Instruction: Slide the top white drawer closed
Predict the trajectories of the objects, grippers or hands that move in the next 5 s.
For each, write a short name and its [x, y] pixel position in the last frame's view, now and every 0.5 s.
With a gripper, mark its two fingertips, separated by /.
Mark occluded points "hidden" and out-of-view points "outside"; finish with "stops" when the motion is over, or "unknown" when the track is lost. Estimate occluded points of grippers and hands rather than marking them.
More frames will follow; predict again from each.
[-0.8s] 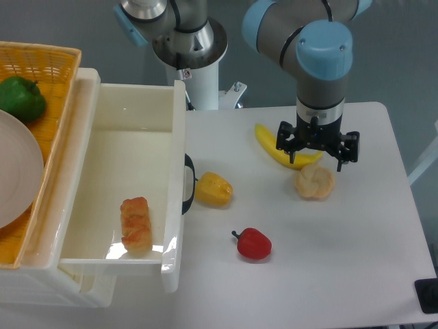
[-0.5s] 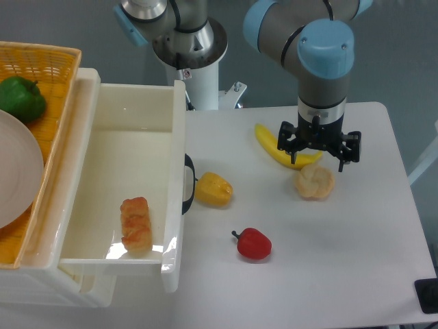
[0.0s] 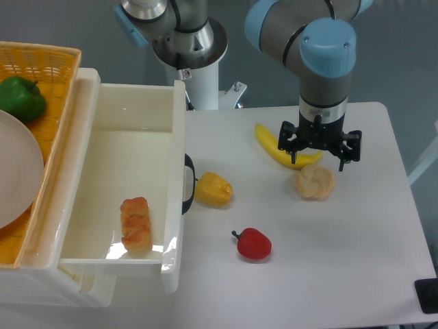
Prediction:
top white drawer with black handle: [126, 182] [126, 182] [126, 182] [126, 182] [126, 182] [126, 182] [126, 182] [125, 182] [120, 182] [112, 182] [103, 182]
oblong orange-brown bread: [136, 225] [136, 225] [136, 225] [136, 225] [136, 225] [136, 225] [136, 225] [135, 224] [130, 225] [121, 225] [111, 225]
gripper: [339, 167]/[295, 160] [332, 168]/[290, 161] [314, 178]/[273, 178] [286, 194]/[248, 197] [269, 200]/[232, 201] [251, 203]/[214, 203] [243, 205]/[206, 204] [239, 206]/[202, 204] [237, 206]/[199, 204] [229, 207]/[190, 204] [222, 207]/[183, 205]

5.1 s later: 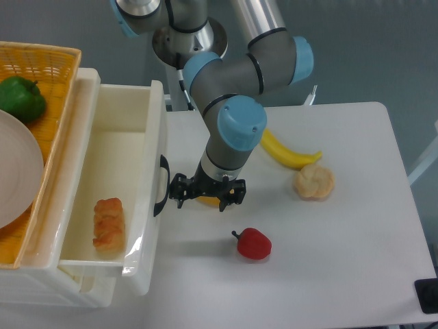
top white drawer with black handle: [101, 182] [90, 182] [73, 182] [62, 182] [60, 182] [57, 182] [54, 182] stops
oblong orange-brown bread: [109, 225] [97, 225] [79, 224] [68, 224] [66, 224] [63, 224] hidden hidden hidden hidden hidden
gripper: [219, 208]/[180, 205] [209, 208]/[170, 205] [193, 207]/[153, 203] [183, 208]/[143, 203] [181, 208]/[140, 202] [178, 208]/[138, 202] [175, 208]/[135, 202] [174, 207]/[133, 202] [176, 210]/[135, 204] [184, 212]/[143, 205] [246, 203]/[204, 196]

